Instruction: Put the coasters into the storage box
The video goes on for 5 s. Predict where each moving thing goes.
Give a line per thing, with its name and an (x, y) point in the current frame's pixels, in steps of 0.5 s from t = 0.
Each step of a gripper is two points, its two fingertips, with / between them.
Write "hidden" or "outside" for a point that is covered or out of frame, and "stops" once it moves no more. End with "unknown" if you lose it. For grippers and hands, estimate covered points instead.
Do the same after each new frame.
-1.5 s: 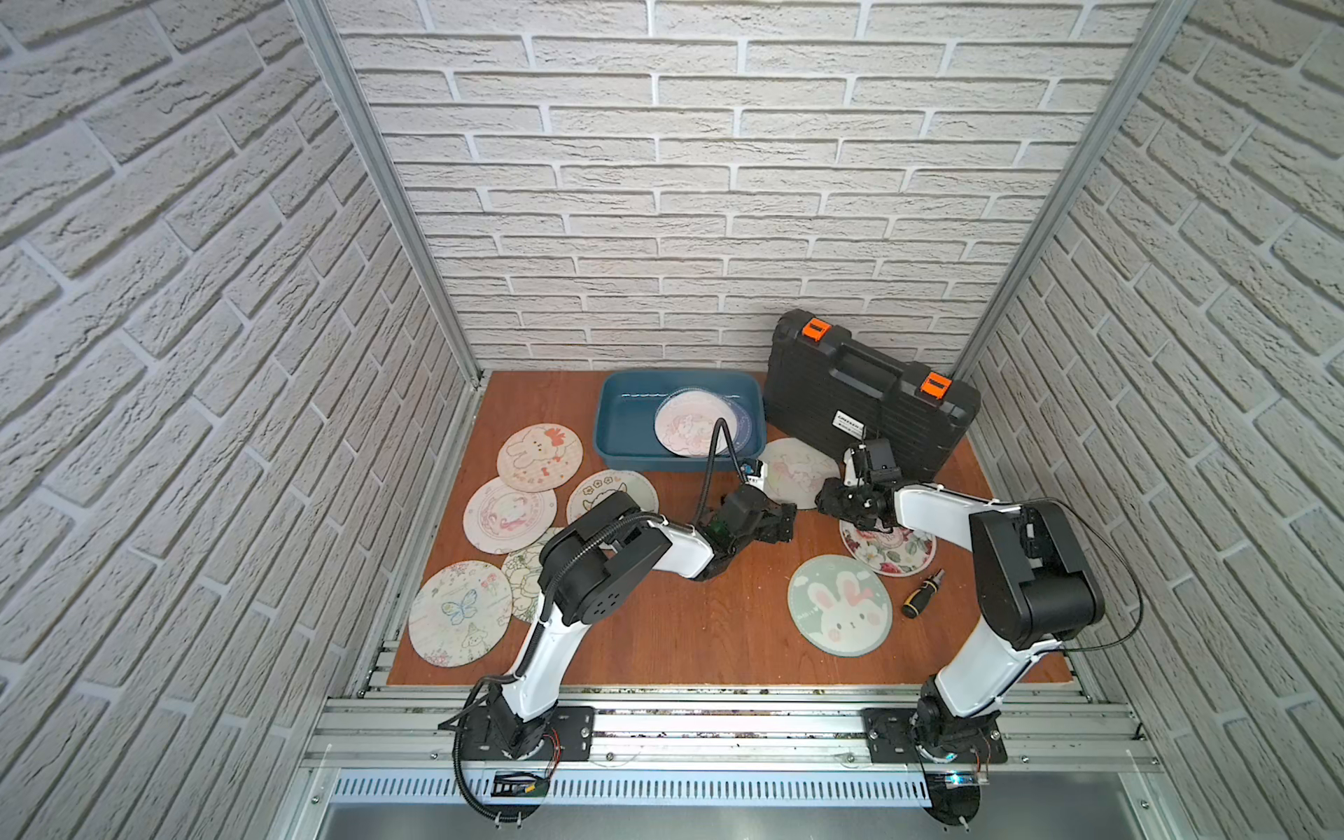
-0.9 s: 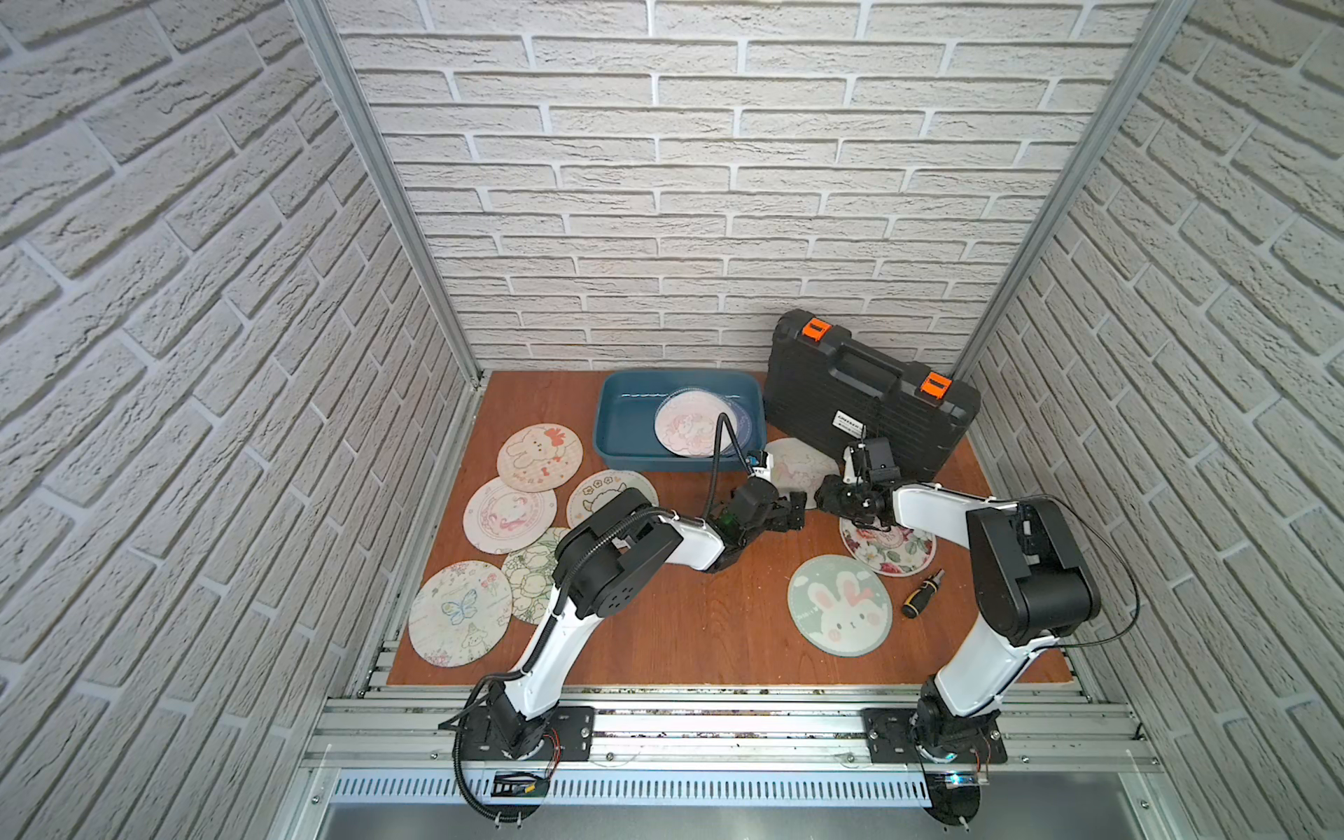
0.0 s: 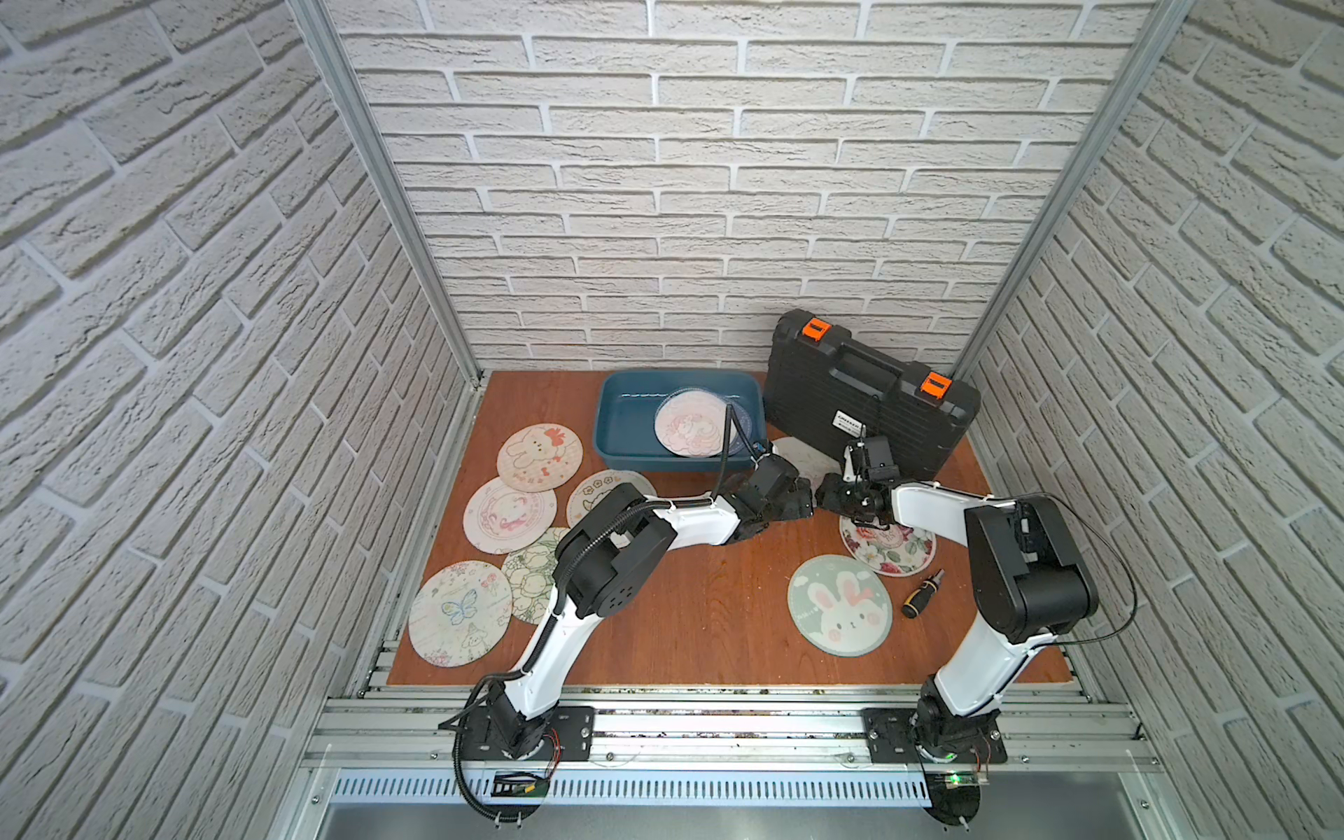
pale pink coaster: (800, 470) (800, 469) (800, 468) (802, 468) (804, 470) (818, 474) (813, 458) (769, 426) (726, 406) (699, 426) (695, 426)
left gripper: (811, 489)/(811, 510) (807, 485)/(807, 504) (803, 480)/(803, 497) (806, 479)/(804, 496) (808, 484)/(806, 497) (819, 488)/(818, 499) (811, 479)/(811, 490) (768, 446)/(768, 456) (727, 418)/(727, 428) (706, 424)/(706, 437) (693, 424)/(691, 445)
right gripper: (825, 481)/(817, 502) (826, 481)/(818, 502) (827, 481)/(819, 502) (829, 483)/(821, 504) (833, 483)/(826, 504) (847, 485)/(841, 506) (854, 487)/(847, 508) stops

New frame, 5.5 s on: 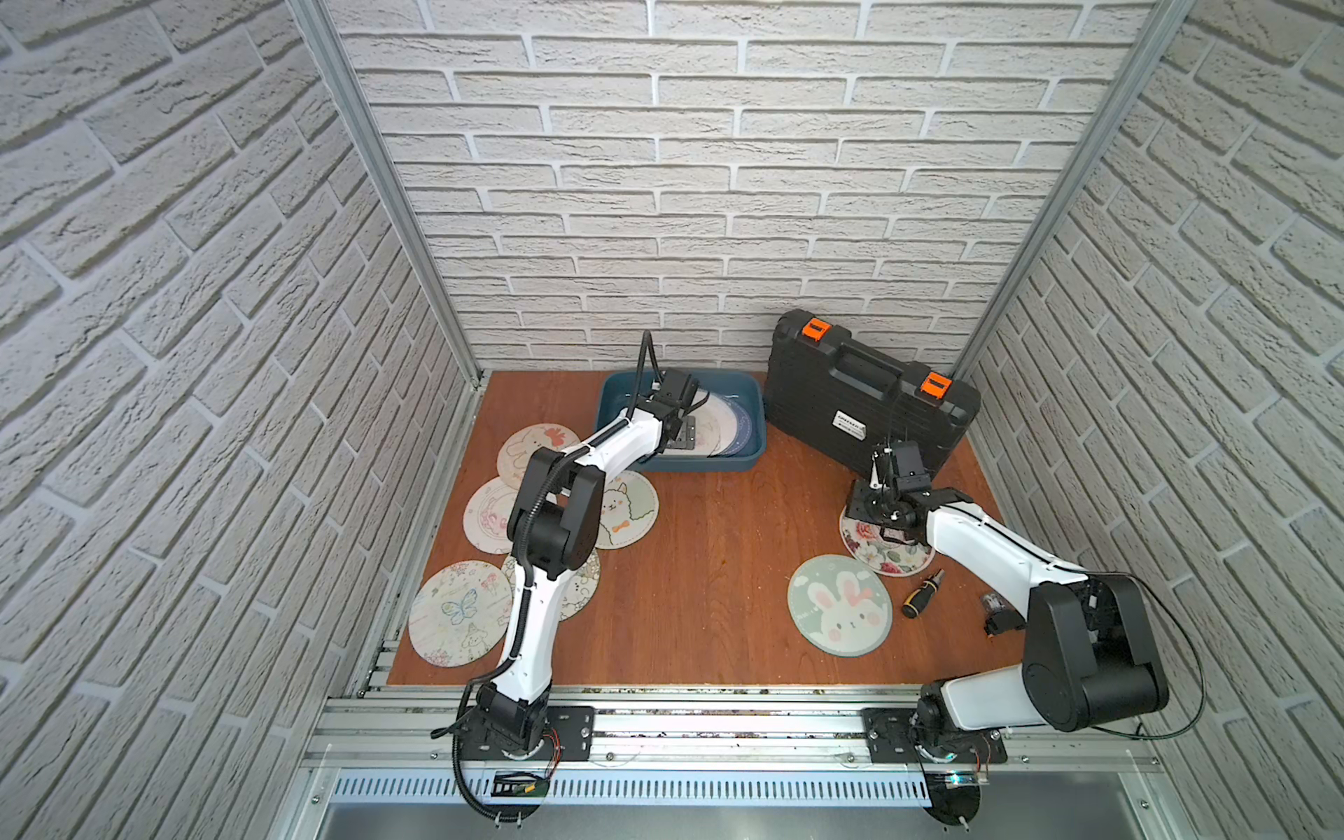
green bunny coaster: (840, 605) (840, 605) (840, 605) (840, 605) (840, 605) (840, 605) (842, 606) (842, 607) (822, 585) (774, 520) (730, 447)
left gripper: (693, 422)/(691, 445) (737, 437)/(727, 466) (781, 510)/(771, 538) (801, 547)/(789, 574) (821, 572)/(807, 600) (832, 577)/(819, 600) (829, 579)/(820, 595) (827, 580)/(819, 594) (817, 564)/(809, 579) (783, 513)/(777, 528) (737, 449)/(733, 461)
right gripper: (855, 491)/(848, 514) (857, 504)/(850, 527) (867, 527)/(861, 550) (874, 551)/(866, 574) (875, 565)/(866, 588) (869, 564)/(861, 587) (867, 563)/(859, 586) (869, 561)/(861, 584) (879, 546)/(871, 569) (880, 539)/(871, 562) (879, 528)/(871, 551)

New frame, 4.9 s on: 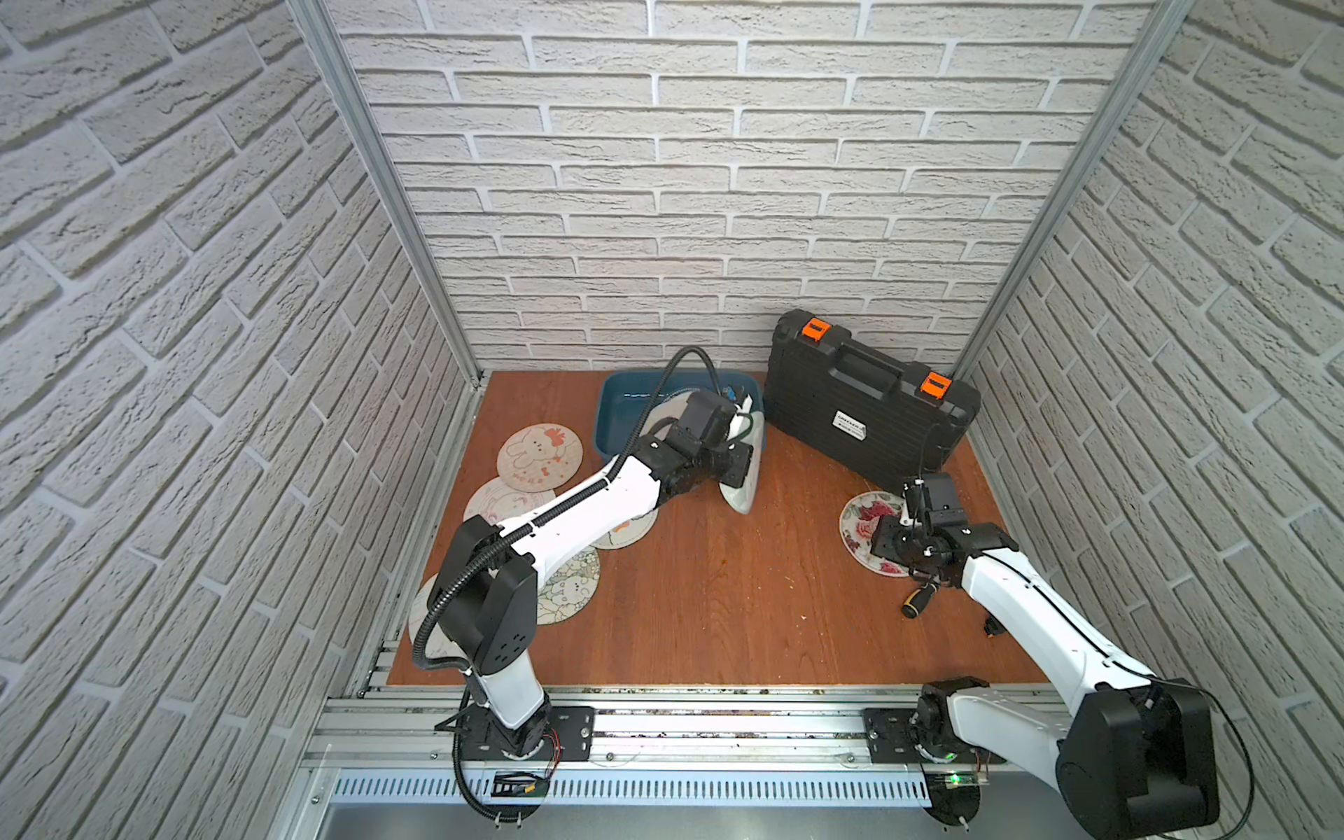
green bunny coaster: (739, 456) (695, 412) (682, 426) (676, 430) stops
left gripper: (746, 458)/(741, 470) (701, 414)/(699, 424) (682, 418)/(682, 430) (678, 420)/(676, 441) (672, 422)/(670, 445) (689, 424)/(682, 449) (741, 430)/(731, 460) (811, 485)/(798, 512) (836, 504)/(823, 530) (862, 523)/(848, 547) (874, 525)/(861, 549)
right gripper: (880, 529)/(871, 552) (876, 525)/(869, 548) (876, 523)/(867, 546) (874, 521)/(865, 546) (871, 519)/(863, 544) (865, 519)/(857, 544) (861, 517)/(853, 542) (874, 517)/(865, 542) (902, 522)/(891, 547) (931, 528)/(917, 551) (932, 529)/(917, 552)

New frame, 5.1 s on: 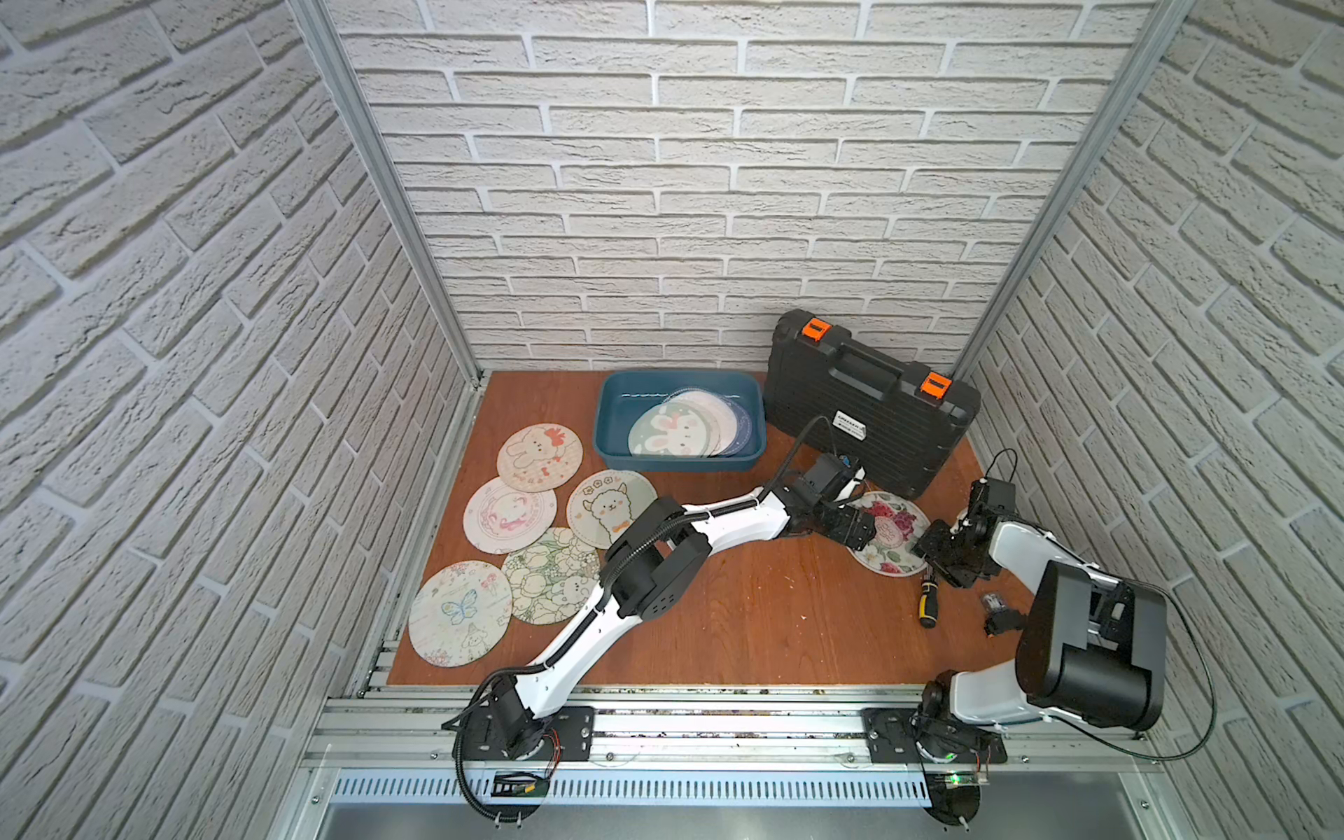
red floral coaster: (886, 533) (886, 533) (890, 533) (889, 533) (868, 522) (829, 483) (761, 434) (719, 386) (688, 413) (679, 422) (678, 422)
left gripper: (876, 525)/(863, 548) (879, 527)/(868, 546) (880, 530)/(871, 543) (870, 530)/(863, 542) (852, 524)/(846, 537) (823, 503)/(817, 515) (758, 456)/(753, 468) (715, 407)/(712, 419) (694, 414)/(692, 426) (688, 420)/(682, 441) (698, 420)/(689, 445)
right gripper: (930, 529)/(916, 552) (925, 526)/(910, 547) (921, 522)/(906, 543) (918, 519)/(903, 540) (911, 515)/(898, 536) (889, 501)/(880, 522) (854, 491)/(847, 515) (819, 493)/(816, 518) (809, 493)/(807, 519) stops

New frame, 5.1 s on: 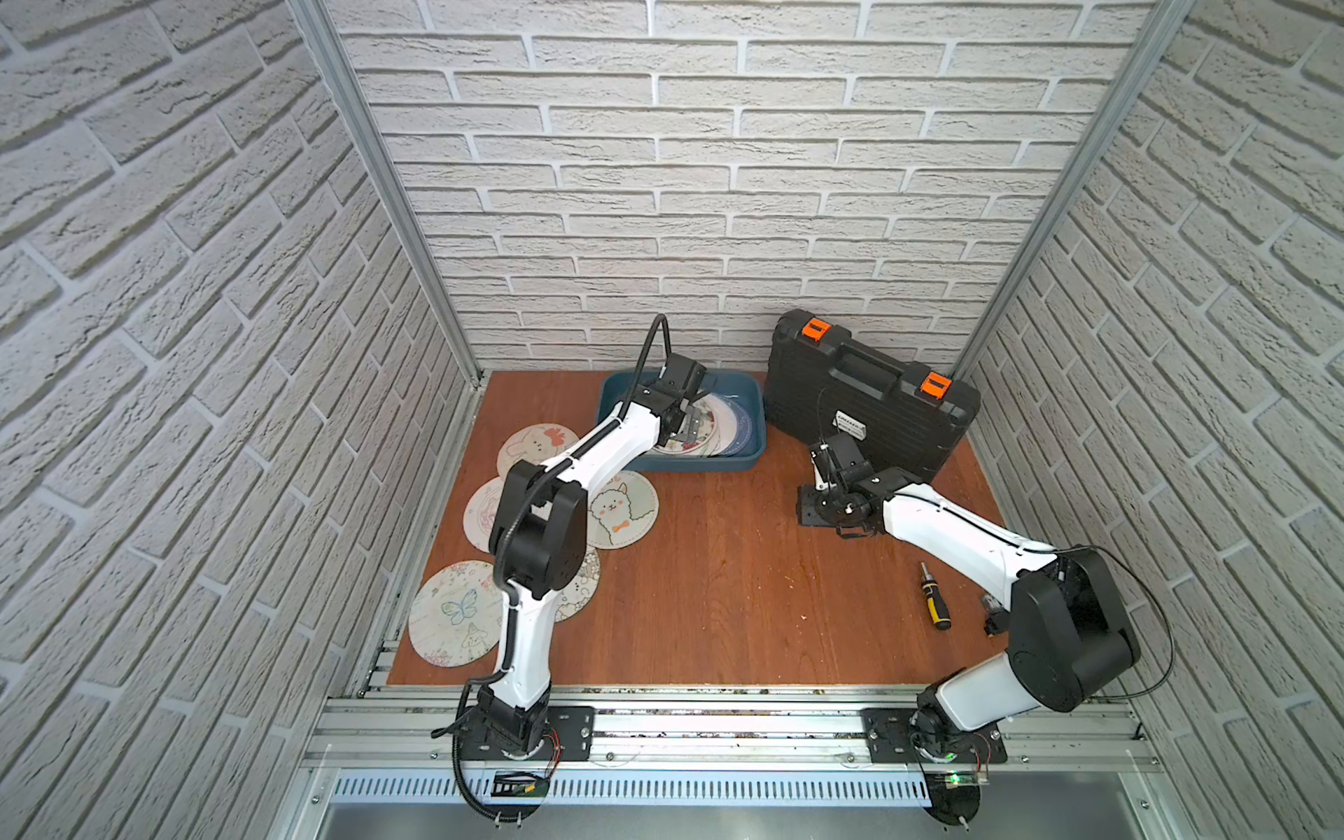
cream alpaca coaster: (613, 508) (613, 508) (613, 508) (613, 508) (612, 508) (610, 508) (611, 509) (616, 511) (630, 503) (649, 464) (665, 421)
left gripper: (701, 420)/(691, 445) (672, 458)/(666, 483) (636, 498)/(634, 523) (626, 506)/(617, 531) (620, 502)/(614, 527) (615, 498)/(611, 523) (613, 495)/(612, 520) (619, 492)/(620, 518) (613, 481)/(620, 505) (602, 484)/(611, 509) (601, 488)/(609, 513)
right gripper: (800, 498)/(798, 523) (779, 496)/(781, 521) (720, 502)/(725, 527) (676, 508)/(680, 531) (658, 506)/(662, 528) (639, 503)/(643, 525) (630, 505)/(634, 525) (636, 513)/(640, 529) (652, 514)/(656, 527) (667, 484)/(671, 499) (681, 445)/(686, 459)

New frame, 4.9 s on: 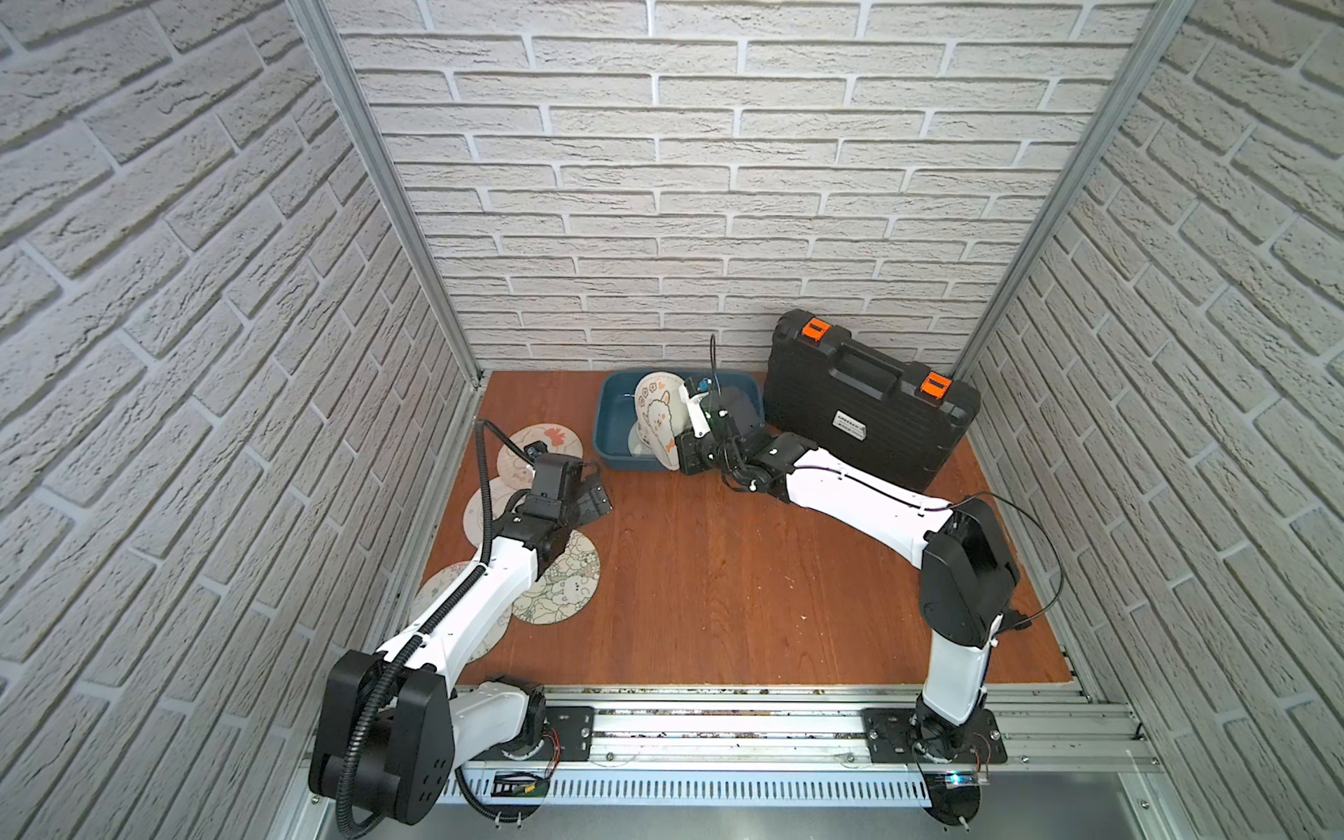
green bunny coaster: (670, 433) (670, 433) (670, 433) (670, 433) (670, 433) (670, 433) (675, 459) (688, 482) (708, 498) stops
red floral coaster: (678, 422) (678, 422) (678, 422) (678, 422) (678, 422) (678, 422) (686, 448) (700, 472) (718, 487) stops
cream alpaca coaster: (664, 420) (671, 425) (679, 430) (682, 430) (685, 430) (685, 430) (691, 459) (706, 484) (727, 500) stops
blue storage box: (680, 418) (680, 418) (680, 418) (680, 418) (680, 418) (680, 418) (688, 444) (703, 468) (722, 485) stops
left gripper: (601, 487)/(609, 512) (603, 489)/(611, 513) (604, 491)/(613, 514) (605, 491)/(613, 517) (607, 498)/(615, 523) (607, 500)/(615, 525) (607, 501)/(615, 526) (606, 504)/(614, 529) (602, 509)/(610, 532) (597, 515)/(605, 538) (586, 524)/(594, 547)
right gripper: (680, 445)/(685, 460) (686, 442)/(689, 456) (692, 439)/(694, 452) (699, 435)/(701, 454) (706, 433)/(710, 456) (716, 439)/(722, 462) (719, 468)/(726, 490) (731, 493)/(740, 514) (751, 507)/(760, 530) (736, 501)/(747, 526) (694, 517)/(713, 541)

